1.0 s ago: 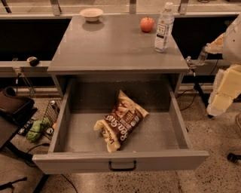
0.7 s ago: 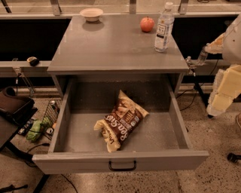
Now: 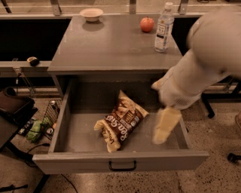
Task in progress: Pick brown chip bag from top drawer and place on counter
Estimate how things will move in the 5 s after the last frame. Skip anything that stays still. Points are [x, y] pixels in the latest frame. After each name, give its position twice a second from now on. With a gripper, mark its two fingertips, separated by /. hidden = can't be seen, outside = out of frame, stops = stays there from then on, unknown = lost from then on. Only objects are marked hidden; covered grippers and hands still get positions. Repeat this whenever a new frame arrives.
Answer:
brown chip bag: [121, 121] [121, 121] [121, 121] [121, 121] [121, 121] [121, 121] [121, 121] [120, 120] [120, 116] [122, 88] [128, 53]
robot gripper: [157, 142]/[152, 87] [131, 142]/[124, 92] [114, 132]/[105, 89] [115, 133]/[105, 90] [120, 134]/[106, 93] [120, 136]/[107, 103] [121, 137]/[107, 112] [120, 133]/[110, 111] [120, 126]/[114, 108] [123, 97]/[116, 80] [129, 62]/[121, 43]

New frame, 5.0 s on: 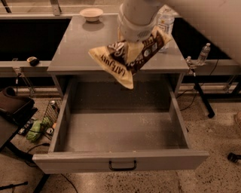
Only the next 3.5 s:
brown chip bag: [128, 53] [116, 32] [103, 10] [98, 23] [99, 25] [100, 30] [101, 36] [102, 39]
robot gripper: [129, 62]/[121, 43] [117, 41]/[110, 23] [105, 19]/[99, 2] [100, 30]/[94, 14] [100, 32]/[94, 16] [101, 30]/[94, 13] [101, 29]/[93, 10] [101, 28]/[93, 8]

